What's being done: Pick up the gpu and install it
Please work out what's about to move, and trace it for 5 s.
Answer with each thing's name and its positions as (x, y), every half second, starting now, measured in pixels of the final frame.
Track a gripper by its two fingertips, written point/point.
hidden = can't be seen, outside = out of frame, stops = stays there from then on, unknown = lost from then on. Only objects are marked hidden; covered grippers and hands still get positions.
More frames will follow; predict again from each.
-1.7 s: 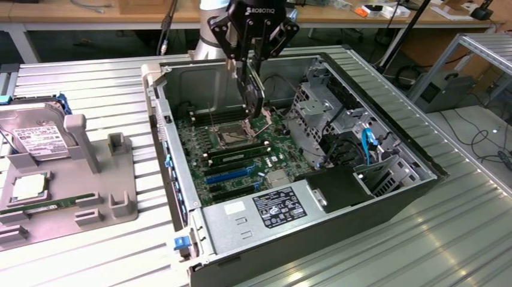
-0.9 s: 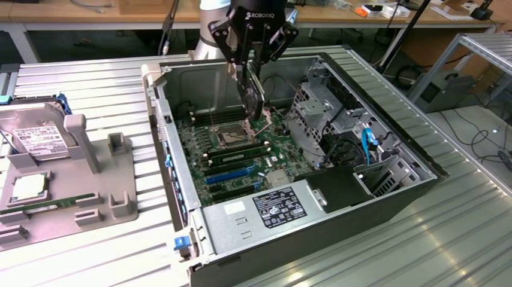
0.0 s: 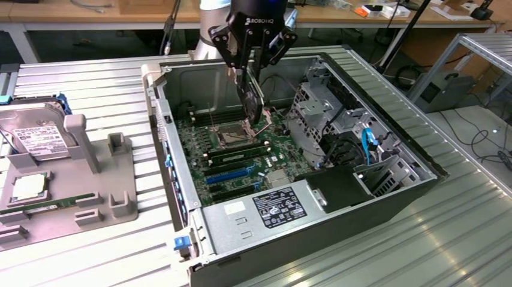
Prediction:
graphics card with black fan: (249, 90) (249, 92) (249, 94) (251, 96) (252, 97) (253, 98) (255, 98) (256, 98) stops
gripper: (252, 84)/(242, 85) (252, 86)/(243, 87) (252, 88)/(243, 89) (253, 89)/(244, 90) (254, 90)/(245, 91) (256, 91)/(247, 92) (258, 92)/(249, 93) (260, 93)/(251, 93) stops

